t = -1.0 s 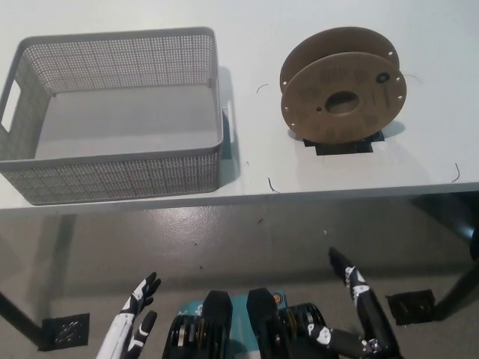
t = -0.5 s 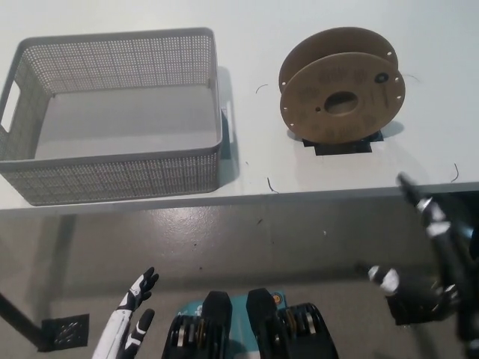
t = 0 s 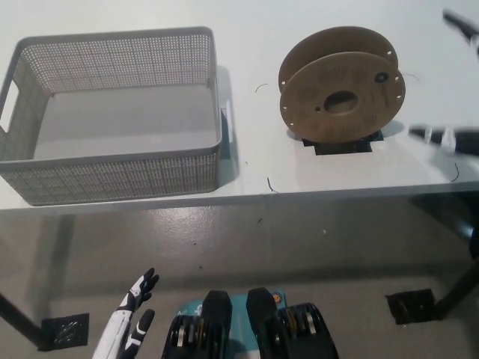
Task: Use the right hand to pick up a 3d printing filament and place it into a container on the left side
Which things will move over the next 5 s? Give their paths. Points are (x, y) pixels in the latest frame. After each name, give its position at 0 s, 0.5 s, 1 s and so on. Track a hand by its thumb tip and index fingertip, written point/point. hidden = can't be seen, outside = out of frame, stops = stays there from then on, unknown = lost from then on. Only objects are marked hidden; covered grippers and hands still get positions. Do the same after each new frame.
brown cardboard filament spool: (342, 85) (342, 85) (342, 85) (342, 85) (342, 85) (342, 85) (342, 83) (339, 79) (334, 77) (331, 68) (315, 33)
left robot hand: (150, 310)/(152, 269) (150, 309)/(151, 267) (148, 308)/(149, 266) (151, 310)/(147, 266) (153, 311)/(147, 265) (160, 312)/(152, 265) (164, 313)/(156, 265) (165, 309)/(158, 260) (166, 305)/(158, 256) stops
right robot hand: (410, 132)/(445, 13) (379, 34)/(419, 0) (355, 28)/(363, 0) (341, 31)/(340, 0) (334, 13)/(333, 0) (346, 51)/(334, 4) (344, 77)/(329, 16) (332, 75)/(329, 16) (316, 67)/(326, 14) (309, 52)/(325, 7) (293, 17)/(311, 0)

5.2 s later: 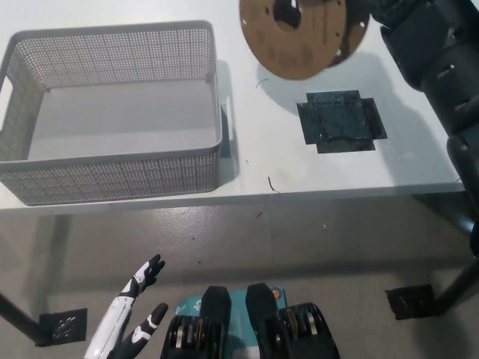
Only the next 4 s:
brown cardboard filament spool: (304, 13) (218, 0) (155, 16) (148, 68) (151, 95) (143, 99) (132, 104) (125, 106) (126, 107)
left robot hand: (165, 304)/(159, 256) (168, 307)/(162, 258) (171, 307)/(170, 257) (178, 302)/(178, 251) (186, 298)/(188, 245) (188, 298)/(190, 247) (188, 300)/(190, 251) (182, 302)/(189, 257) (183, 304)/(190, 260)
right robot hand: (283, 0)/(301, 0) (196, 0)/(217, 0) (131, 0)/(153, 0) (126, 50)/(141, 31) (132, 93)/(140, 30) (184, 48)/(201, 12) (245, 0)/(271, 0) (289, 47)/(314, 33) (309, 233)/(345, 165)

